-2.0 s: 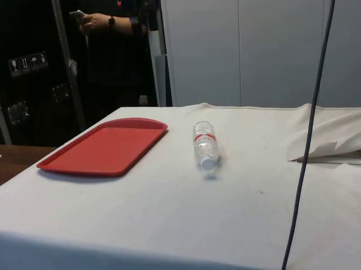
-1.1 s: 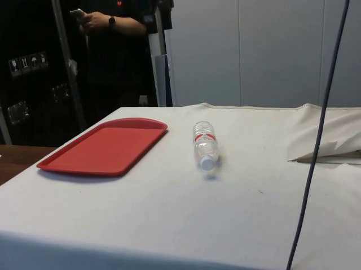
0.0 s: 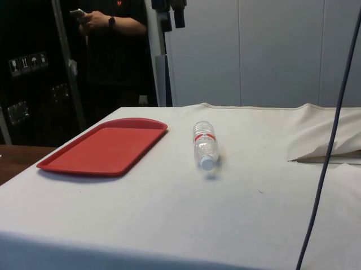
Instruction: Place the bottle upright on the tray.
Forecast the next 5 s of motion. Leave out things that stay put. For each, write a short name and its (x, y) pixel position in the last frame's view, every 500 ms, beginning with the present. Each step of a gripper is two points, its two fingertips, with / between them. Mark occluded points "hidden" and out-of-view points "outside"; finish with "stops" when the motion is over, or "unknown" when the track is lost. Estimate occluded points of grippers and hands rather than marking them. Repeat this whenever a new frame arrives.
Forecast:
black two-finger gripper: (167, 31)/(180, 27) (175, 29)/(188, 25) (182, 28)/(193, 24) (188, 27)/(197, 23) (192, 26)/(197, 22) (195, 30)/(196, 26) (199, 36)/(196, 32) (204, 42)/(195, 38) (207, 46)/(194, 41) (210, 49)/(192, 45) (213, 52)/(191, 48)

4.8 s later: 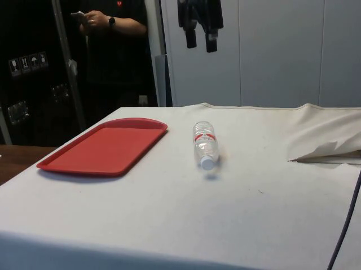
black two-finger gripper: (212, 52)/(192, 47) (214, 52)/(191, 49) (217, 53)/(189, 50) (218, 53)/(187, 51) (220, 54)/(186, 53) (222, 55)/(185, 55) (222, 55)/(183, 55) (223, 55)/(183, 56) (224, 58)/(182, 60) (223, 65)/(182, 68) (224, 70)/(183, 74)

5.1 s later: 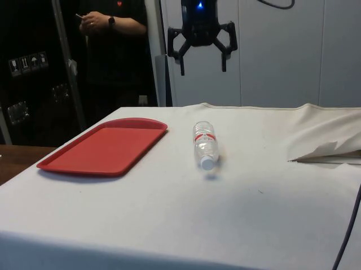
black two-finger gripper: (224, 71)/(183, 75) (226, 87)/(187, 93) (227, 96)/(188, 102) (228, 105)/(189, 112) (227, 117)/(188, 123) (224, 127)/(186, 133) stops

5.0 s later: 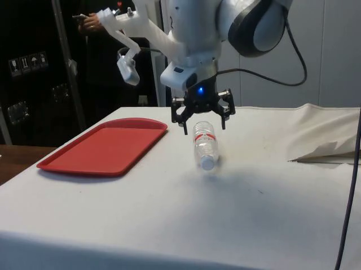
black two-finger gripper: (223, 129)/(186, 134) (223, 128)/(185, 133) (223, 130)/(185, 135) (223, 134)/(186, 139) (224, 137)/(187, 141) (224, 137)/(188, 141) (224, 140)/(188, 144) (223, 144)/(188, 147) (225, 147)/(189, 150) (218, 147)/(197, 148) (216, 144)/(196, 146)

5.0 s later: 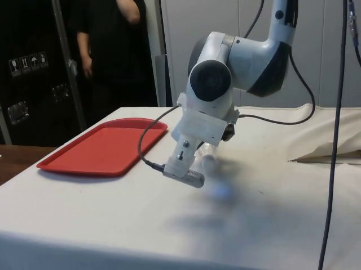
clear plastic water bottle: (206, 142) (201, 132) (195, 123) (188, 117) (186, 111) (180, 100) (170, 91) (160, 84) (150, 80) (142, 80) (135, 81)
black two-finger gripper: (216, 144)/(196, 146) (211, 134)/(191, 136) (205, 125)/(185, 126) (199, 119)/(179, 121) (196, 113)/(176, 115) (189, 102)/(170, 103) (180, 94)/(161, 94) (169, 87)/(151, 87) (159, 84)/(142, 83) (149, 85)/(133, 83) (139, 88)/(125, 85)

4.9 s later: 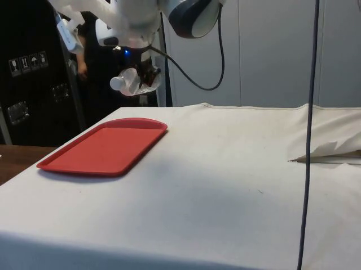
clear plastic water bottle: (136, 81) (129, 83) (122, 85) (116, 88) (109, 91) (101, 92) (96, 93) stops
black two-finger gripper: (141, 88)/(126, 85) (133, 89)/(118, 86) (125, 91)/(113, 87) (118, 94)/(107, 89) (111, 96)/(101, 91) (103, 97)/(95, 92) (97, 98)/(92, 92) (93, 99)/(89, 92) stops

